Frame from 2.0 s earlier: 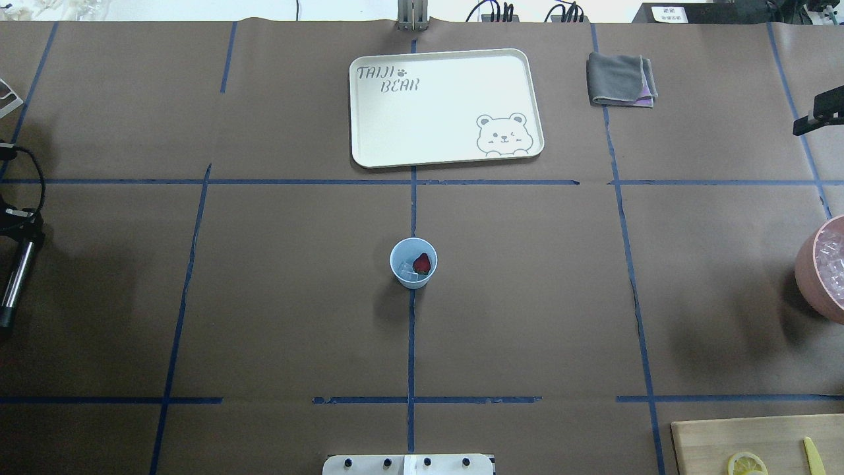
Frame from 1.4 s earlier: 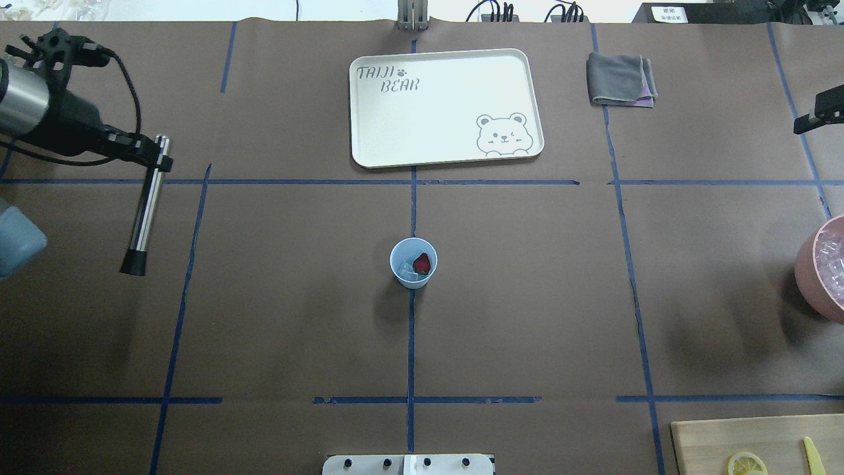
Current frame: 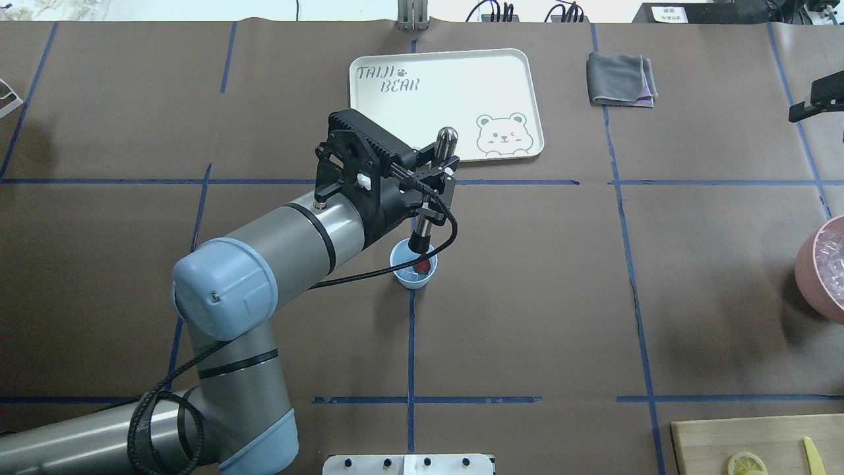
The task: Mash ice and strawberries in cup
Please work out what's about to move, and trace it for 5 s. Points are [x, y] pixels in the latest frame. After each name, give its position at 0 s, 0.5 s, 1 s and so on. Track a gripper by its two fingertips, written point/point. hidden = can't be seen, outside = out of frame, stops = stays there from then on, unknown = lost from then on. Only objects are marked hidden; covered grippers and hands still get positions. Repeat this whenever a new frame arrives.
steel muddler with black tip: [433, 193] [432, 191] [427, 210] [429, 224] [434, 227] [441, 224] [420, 191] [370, 172] [239, 206] [108, 239] [26, 260]
robot's left gripper: [442, 148]/[459, 159] [442, 151]/[457, 163] [434, 173]/[448, 184] [441, 192]/[455, 204] [443, 197]/[457, 208] [452, 190]/[466, 202] [441, 139]/[457, 152] [371, 117]/[387, 126] [243, 133]/[259, 138] [91, 198]/[107, 199] [18, 226]/[34, 227]
robot's right gripper: [791, 117]/[841, 137] [792, 116]/[843, 136] [805, 109]/outside [806, 109]/outside [807, 110]/outside [806, 109]/outside [808, 111]/outside [810, 114]/outside [812, 117]/outside stops

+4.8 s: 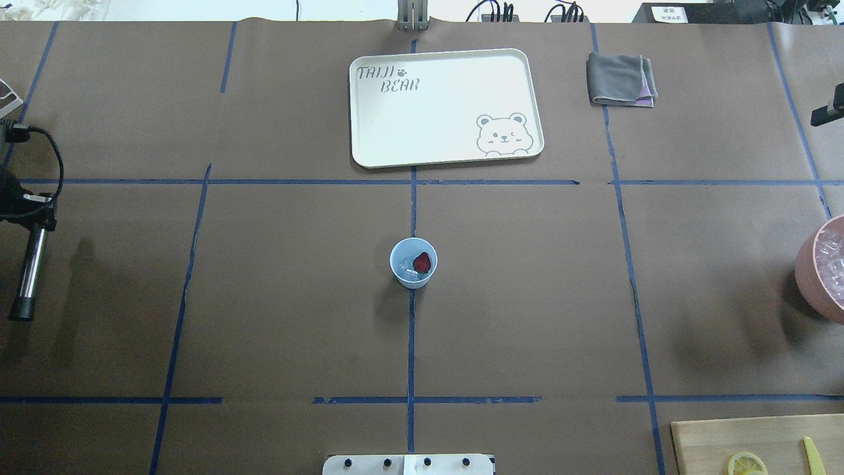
steel muddler with black tip: [34, 259] [11, 252] [0, 252] stops
robot's left gripper: [42, 226]/[59, 226] [5, 225]/[22, 225] outside/[12, 235] outside/[10, 238] outside/[22, 236] outside/[10, 199] outside outside outside outside outside
robot's right gripper: [813, 121]/outside [813, 122]/outside [813, 123]/outside [812, 122]/outside [812, 122]/outside [820, 121]/outside outside outside stops

